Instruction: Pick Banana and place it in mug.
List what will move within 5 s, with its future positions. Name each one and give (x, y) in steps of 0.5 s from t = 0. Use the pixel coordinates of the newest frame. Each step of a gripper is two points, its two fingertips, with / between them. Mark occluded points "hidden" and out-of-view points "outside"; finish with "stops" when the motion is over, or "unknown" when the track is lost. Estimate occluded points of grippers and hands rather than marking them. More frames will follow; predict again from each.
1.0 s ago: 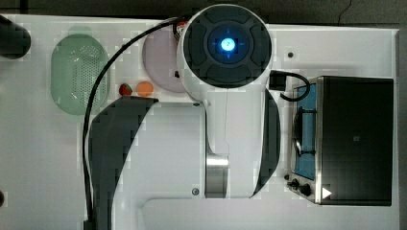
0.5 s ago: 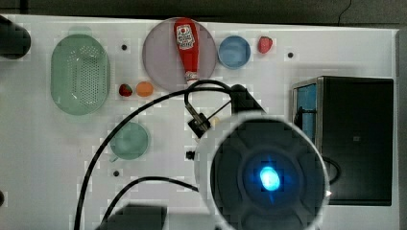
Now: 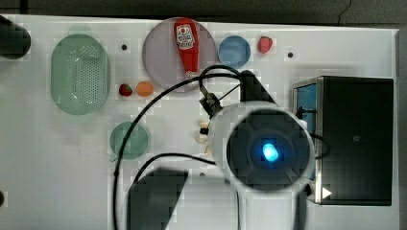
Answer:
peeled yellow banana: (209, 135) (209, 135) hidden hidden hidden (211, 131) hidden (220, 135) hidden (102, 156) (99, 153)
gripper: (240, 145)/(214, 112) (229, 156)/(209, 133) (226, 144)/(207, 124) (221, 148)/(203, 130) (218, 145)/(206, 133) (220, 138)/(211, 129) (221, 141)/(211, 130) (228, 145)/(215, 131) (180, 146)/(167, 131) (110, 167)/(98, 155) (104, 162)/(95, 150)

